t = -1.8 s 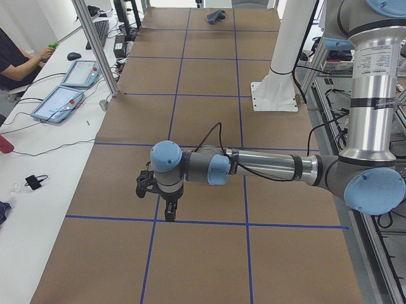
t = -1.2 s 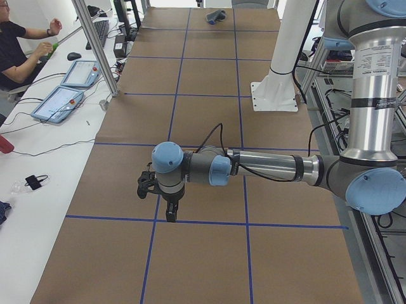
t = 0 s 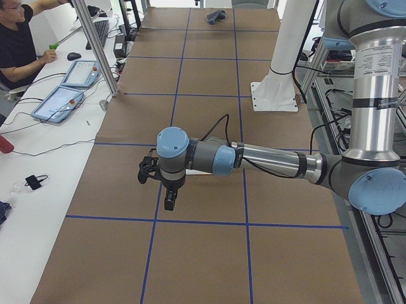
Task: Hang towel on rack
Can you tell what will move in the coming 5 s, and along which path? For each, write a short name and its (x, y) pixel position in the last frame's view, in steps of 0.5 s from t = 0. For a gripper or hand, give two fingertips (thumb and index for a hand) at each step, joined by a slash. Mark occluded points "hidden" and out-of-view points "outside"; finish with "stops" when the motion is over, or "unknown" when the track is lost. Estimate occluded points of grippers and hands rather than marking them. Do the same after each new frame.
grey and blue towel: (216, 16) (216, 16) (216, 16) (216, 16) (216, 16) (214, 16) (211, 16) (206, 14) (188, 4) (183, 10) (181, 22)
human hand on the left: (53, 51)/(56, 54) (43, 49)/(46, 52) (33, 48)/(37, 51) (28, 48)/(32, 52) (29, 50)/(34, 55) (30, 51)/(35, 56) (30, 51)/(35, 56) (31, 51)/(36, 56) (32, 51)/(37, 56) (16, 30)/(22, 35) (2, 11)/(5, 11)
human hand on the right: (67, 2)/(71, 1) (49, 18)/(53, 18) (30, 35)/(35, 34) (21, 43)/(27, 42) (21, 43)/(29, 44) (22, 43)/(30, 44) (24, 43)/(30, 45) (26, 43)/(31, 45) (27, 43)/(34, 45) (40, 53)/(44, 56) (44, 56)/(48, 60)
robot's left gripper: (171, 206)/(177, 185) (172, 210)/(177, 188) (172, 210)/(177, 188) (172, 208)/(177, 186) (171, 205)/(176, 184) (170, 203)/(176, 181) (170, 200)/(175, 178) (167, 196)/(173, 174) (155, 167)/(157, 145) (159, 123)/(157, 105) (167, 97)/(165, 82)
robot's right gripper: (198, 9)/(200, 5) (199, 10)/(200, 6) (205, 12)/(203, 7) (211, 14)/(209, 8) (216, 19)/(213, 13) (220, 21)/(216, 16) (220, 21)/(217, 17) (208, 16)/(208, 16) (190, 7)/(190, 6) (182, 8)/(182, 8) (183, 24)/(183, 24)

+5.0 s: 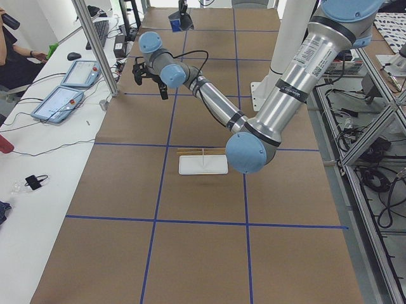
grey and blue towel: (181, 22) hidden hidden hidden hidden hidden (191, 75) (187, 84) (182, 94) (188, 114) (199, 136)
human hand on the left: (2, 11)/(5, 11) outside outside outside outside outside (24, 43)/(30, 46) (27, 48)/(33, 50) (30, 53)/(35, 55) (32, 56)/(37, 58) (33, 56)/(38, 58)
human hand on the right: (44, 56)/(48, 60) (44, 56)/(48, 60) (44, 56)/(48, 60) (44, 56)/(48, 60) (42, 54)/(46, 58) (36, 51)/(41, 54) (30, 48)/(36, 50) (30, 47)/(35, 50) (29, 47)/(35, 50) (28, 46)/(33, 48) (27, 45)/(31, 48)
robot's left gripper: (167, 99)/(164, 83) (172, 82)/(171, 66) (180, 68)/(180, 52) (186, 66)/(186, 51) (186, 64)/(186, 56) (186, 60)/(186, 60) (186, 60)/(186, 59) (181, 60)/(181, 60) (173, 61)/(173, 61) (185, 87)/(185, 87) (194, 125)/(194, 125)
robot's right gripper: (183, 23)/(183, 23) (188, 45)/(188, 45) (195, 56)/(194, 56) (197, 58)/(196, 58) (197, 58)/(197, 58) (197, 58)/(197, 58) (198, 58)/(195, 56) (193, 49)/(190, 45) (186, 34)/(184, 28) (183, 29)/(181, 23) (183, 29)/(181, 22)

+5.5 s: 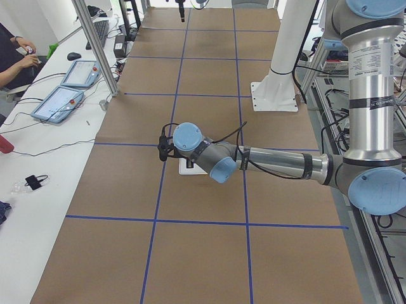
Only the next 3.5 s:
human hand on the left: (34, 55)/(39, 58) (28, 46)/(33, 47) (30, 34)/(36, 34) (43, 36)/(49, 37) (51, 53)/(56, 55) (51, 53)/(55, 55) (47, 53)/(52, 55) (39, 52)/(44, 55)
human hand on the right: (28, 47)/(34, 50) (29, 45)/(34, 45) (35, 38)/(40, 37) (67, 22)/(72, 20) (107, 10)/(112, 8) (111, 13)/(116, 13) (94, 24)/(99, 24) (55, 45)/(60, 43)
robot's left gripper: (190, 155)/(190, 154) (191, 171)/(191, 167) (190, 192)/(192, 173) (180, 206)/(183, 185) (172, 217)/(179, 196) (170, 227)/(177, 205) (172, 231)/(178, 209) (170, 228)/(175, 206)
robot's right gripper: (185, 25)/(184, 19) (185, 24)/(184, 18) (186, 23)/(186, 17) (189, 16)/(190, 11) (194, 9)/(196, 4) (203, 5)/outside stops

